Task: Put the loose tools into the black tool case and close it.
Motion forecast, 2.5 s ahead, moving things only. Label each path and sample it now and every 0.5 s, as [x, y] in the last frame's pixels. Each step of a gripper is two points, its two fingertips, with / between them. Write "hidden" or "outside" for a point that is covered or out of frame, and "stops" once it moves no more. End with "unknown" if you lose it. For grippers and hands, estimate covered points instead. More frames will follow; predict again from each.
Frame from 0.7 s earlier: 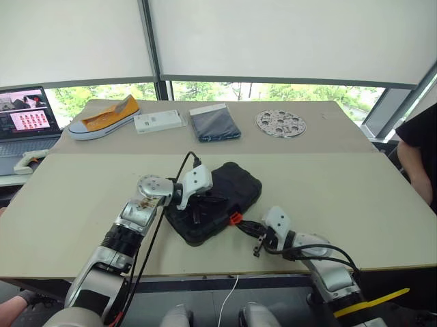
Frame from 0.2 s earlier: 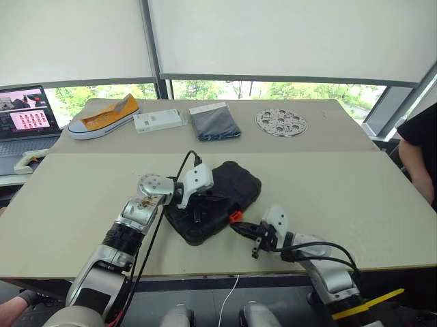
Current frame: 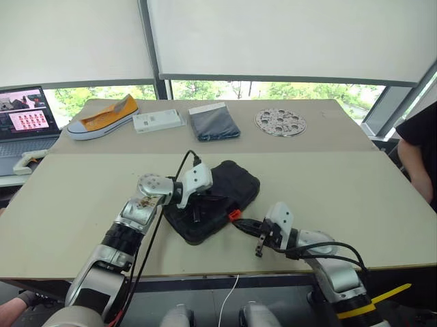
left gripper: [227, 198]/[225, 196] [230, 200]/[228, 197] [229, 200]/[227, 198] [227, 201]/[225, 198] [193, 211]/[186, 193] [141, 239]/[128, 216]
right gripper: [231, 222]/[233, 220] [234, 219]/[236, 217] [237, 223]/[239, 221] [234, 219]/[236, 217] [264, 233]/[271, 217] [295, 239]/[306, 212]

